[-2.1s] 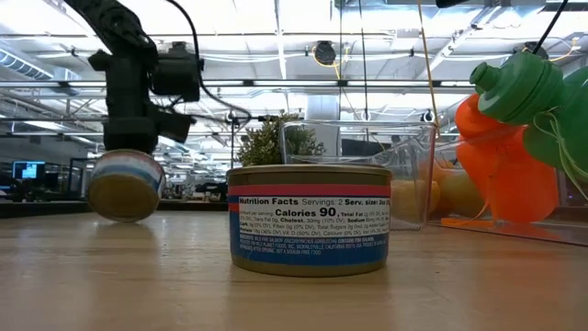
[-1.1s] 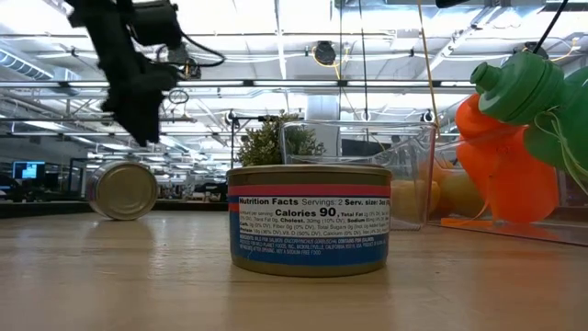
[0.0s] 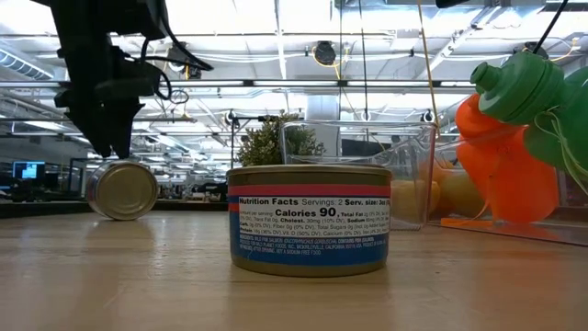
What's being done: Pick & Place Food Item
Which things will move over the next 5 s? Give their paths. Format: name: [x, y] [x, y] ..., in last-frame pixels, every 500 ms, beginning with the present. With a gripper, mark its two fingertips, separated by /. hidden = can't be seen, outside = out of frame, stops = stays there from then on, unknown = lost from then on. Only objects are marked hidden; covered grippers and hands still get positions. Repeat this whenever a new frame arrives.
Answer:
salmon can with blue and pink label: [122, 190] [123, 190] [130, 191] [140, 192] [173, 160] [235, 114] [296, 92] [316, 94] [313, 81] [307, 68] [312, 64]
robot's left gripper: [109, 156]/[125, 158] [95, 165]/[115, 170] [109, 186]/[129, 190] [129, 181]/[143, 184] [155, 169]/[160, 171] [228, 68]/[229, 72] [286, 81]/[286, 100] [315, 88]/[314, 109] [299, 63]/[297, 88] [293, 49]/[289, 77] [296, 43]/[293, 70]
robot's right gripper: outside outside outside outside outside outside outside outside [380, 28]/[375, 43] [364, 29]/[360, 64] [330, 38]/[329, 84]

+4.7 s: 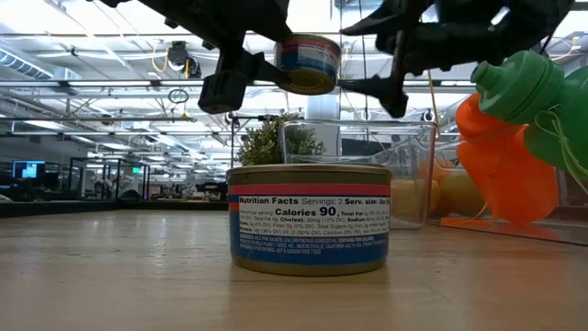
salmon can with blue and pink label: [308, 64] [314, 63] [331, 92] [364, 166] [373, 186] stops
robot's left gripper: [293, 49]/[289, 76] [295, 43]/[292, 70] [311, 48]/[326, 58] [304, 70]/[316, 80] [301, 57]/[295, 17] [274, 161]/[278, 129] [250, 185]/[256, 156] [252, 208]/[263, 182] [248, 207]/[261, 182] [209, 203]/[224, 181] [246, 204]/[266, 178]
robot's right gripper: [352, 36]/[350, 80] [326, 36]/[323, 77] [331, 34]/[329, 42] [338, 51]/[337, 53] outside outside outside outside outside stops

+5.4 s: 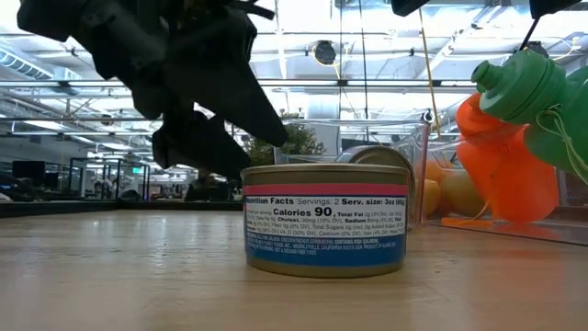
salmon can with blue and pink label: [324, 220] [280, 207] [235, 195] [205, 185] [226, 186] [229, 188] [234, 188] [205, 171] [242, 110] [308, 90] [316, 140]
robot's left gripper: [260, 177]/[278, 138] [228, 229]/[251, 211] [116, 205]/[129, 212] [157, 130]/[166, 81] [216, 161]/[241, 145] [205, 196]/[231, 199] [215, 185]/[250, 186] [190, 186]/[206, 192] [214, 94]/[226, 91] [295, 86]/[297, 92] [306, 147]/[304, 159]

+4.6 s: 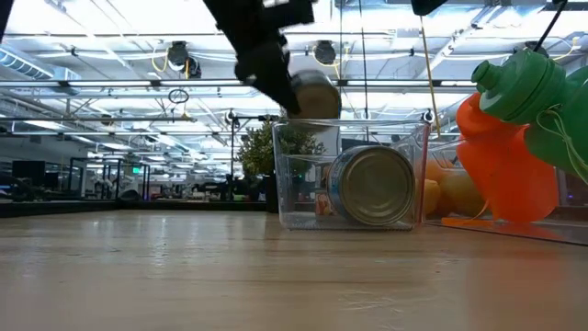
salmon can with blue and pink label: [311, 101] [317, 150] [306, 188] stops
robot's left gripper: [299, 99]/[300, 106] [307, 148]/[305, 161] [307, 134]/[309, 162] [304, 92]/[306, 91] [211, 73]/[209, 55] [171, 102]/[162, 80] [160, 102]/[148, 82] [156, 95]/[143, 75] [156, 91]/[144, 69] stops
robot's right gripper: outside outside outside outside outside [472, 12]/[450, 33] [506, 15]/[481, 38] [520, 1]/[482, 30] [558, 4]/[503, 34] [547, 29]/[497, 52] [547, 31]/[497, 53]

